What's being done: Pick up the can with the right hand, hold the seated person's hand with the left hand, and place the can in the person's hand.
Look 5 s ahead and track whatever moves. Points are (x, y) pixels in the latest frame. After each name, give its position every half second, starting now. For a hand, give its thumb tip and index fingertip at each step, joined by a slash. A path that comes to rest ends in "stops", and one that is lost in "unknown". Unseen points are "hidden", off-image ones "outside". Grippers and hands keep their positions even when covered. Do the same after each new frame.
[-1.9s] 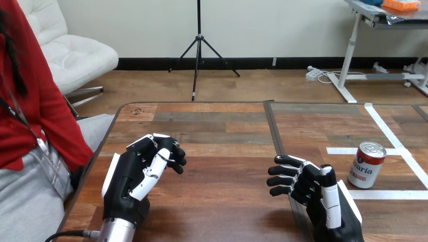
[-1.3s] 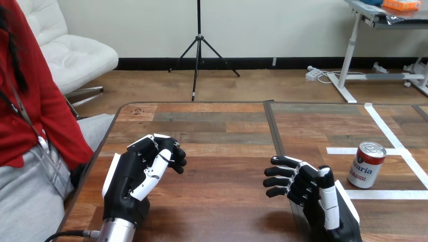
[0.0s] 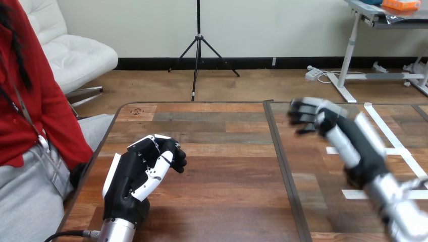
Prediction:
right robot hand: (320, 116)/(291, 104) (325, 90)/(308, 76) (334, 68)/(330, 54) (342, 69)/(350, 52) (349, 82)/(367, 63) (357, 96)/(384, 73) (359, 106)/(390, 84) (360, 111)/(392, 92) (359, 118)/(391, 100) (356, 129)/(387, 113) (344, 138)/(375, 120)
person's hand: outside (80, 185)/(76, 193) (101, 165)/(106, 174) (123, 154)/(133, 164) (135, 160)/(145, 170) (147, 165)/(157, 176) (155, 168)/(164, 178) stops

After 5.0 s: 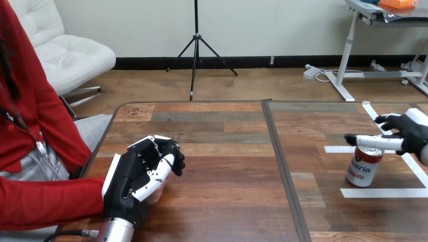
right robot hand: (344, 138)/(375, 120) (333, 147)/(362, 129) (328, 154)/(357, 134) (330, 160)/(357, 137) (332, 166)/(356, 139) (334, 169)/(355, 140) (339, 172)/(354, 142) (347, 172)/(358, 142) (355, 171)/(365, 141) (360, 171)/(370, 141) (360, 170)/(369, 140)

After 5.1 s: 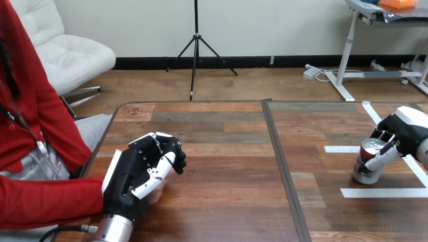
red and white can: (370, 161) (370, 161) (369, 161) (366, 165) (365, 166) (362, 159) (358, 152) (356, 147) stops
left robot hand: (178, 145)/(184, 155) (177, 144)/(183, 154) (182, 150)/(185, 147) (197, 170)/(192, 156) (199, 198)/(188, 150) (189, 190)/(180, 137) (180, 182)/(173, 125) (172, 179)/(167, 120) (168, 184)/(163, 127) (166, 189)/(161, 133) (162, 197)/(160, 140)
right robot hand: (360, 170)/(369, 139) (359, 170)/(368, 139) (358, 170)/(368, 139) (354, 171)/(366, 142) (353, 172)/(364, 144) (350, 165)/(361, 137) (346, 158)/(358, 129) (344, 153)/(356, 124) stops
person's hand: (161, 165)/(170, 174) (163, 164)/(171, 174) (165, 164)/(171, 173) (168, 164)/(171, 172) (171, 164)/(174, 171) (173, 162)/(174, 171) (175, 161)/(173, 171) (179, 162)/(175, 171) (187, 167)/(181, 171) (193, 171)/(183, 170) (197, 173)/(185, 169)

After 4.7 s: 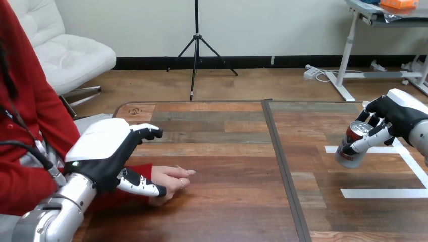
left robot hand: (165, 192)/(161, 135) (160, 201)/(160, 144) (155, 210)/(158, 153) (151, 216)/(157, 160) (149, 213)/(157, 160) (150, 210)/(154, 163) (151, 209)/(153, 165) (153, 207)/(153, 166) (158, 206)/(155, 165) stops
person's hand: (195, 172)/(183, 169) (199, 174)/(185, 169) (202, 175)/(188, 168) (205, 176)/(190, 168) (210, 179)/(195, 168) (214, 179)/(199, 168) (213, 178)/(199, 168) (213, 176)/(199, 168) (213, 176)/(199, 168) (212, 174)/(199, 169) (211, 171)/(201, 170)

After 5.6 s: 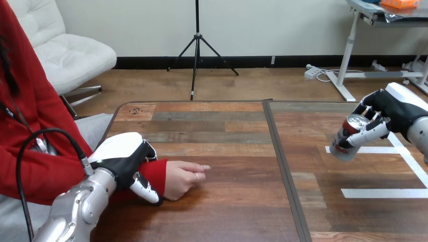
red and white can: (350, 137) (342, 135) (335, 134) (327, 132) (318, 132) (307, 133) (294, 133) (282, 131) (276, 129) (272, 128) (267, 127)
left robot hand: (160, 203)/(156, 164) (161, 203)/(156, 163) (162, 202)/(156, 162) (163, 200)/(156, 160) (166, 193)/(157, 154) (169, 189)/(160, 150) (173, 187)/(162, 148) (177, 184)/(166, 146) (180, 182)/(169, 144) (184, 181)/(172, 144) (187, 182)/(176, 145)
right robot hand: (339, 143)/(351, 116) (332, 141)/(344, 114) (325, 140)/(337, 112) (317, 138)/(329, 110) (308, 138)/(318, 110) (297, 139)/(308, 112) (284, 139)/(294, 112) (274, 137)/(282, 110) (268, 136)/(276, 108) (264, 135)/(271, 107) (259, 135)/(265, 105)
person's hand: (210, 167)/(203, 171) (210, 165)/(205, 170) (209, 164)/(206, 168) (209, 160)/(209, 166) (209, 151)/(219, 161) (212, 146)/(229, 162) (214, 142)/(234, 161) (217, 138)/(237, 158) (219, 134)/(241, 155) (223, 133)/(244, 154) (225, 132)/(247, 155)

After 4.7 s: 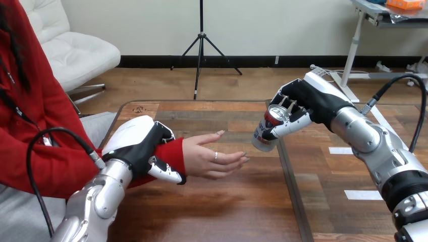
red and white can: (271, 128) (265, 127) (257, 124) (251, 123) (246, 122) (243, 121) (240, 123) (237, 126) stops
left robot hand: (185, 181)/(174, 144) (189, 182)/(178, 146) (194, 185)/(184, 148) (198, 185)/(188, 147) (203, 185)/(192, 147) stops
right robot hand: (262, 135)/(269, 106) (257, 134)/(263, 105) (249, 132)/(255, 103) (243, 131)/(248, 102) (239, 131)/(243, 102) (236, 130)/(240, 101) (234, 132)/(237, 103) (231, 136)/(233, 106) stops
person's hand: (224, 132)/(245, 154) (226, 132)/(249, 155) (230, 133)/(254, 157) (229, 127)/(255, 149) (229, 123)/(255, 142) (227, 119)/(257, 137) (225, 117)/(256, 136) stops

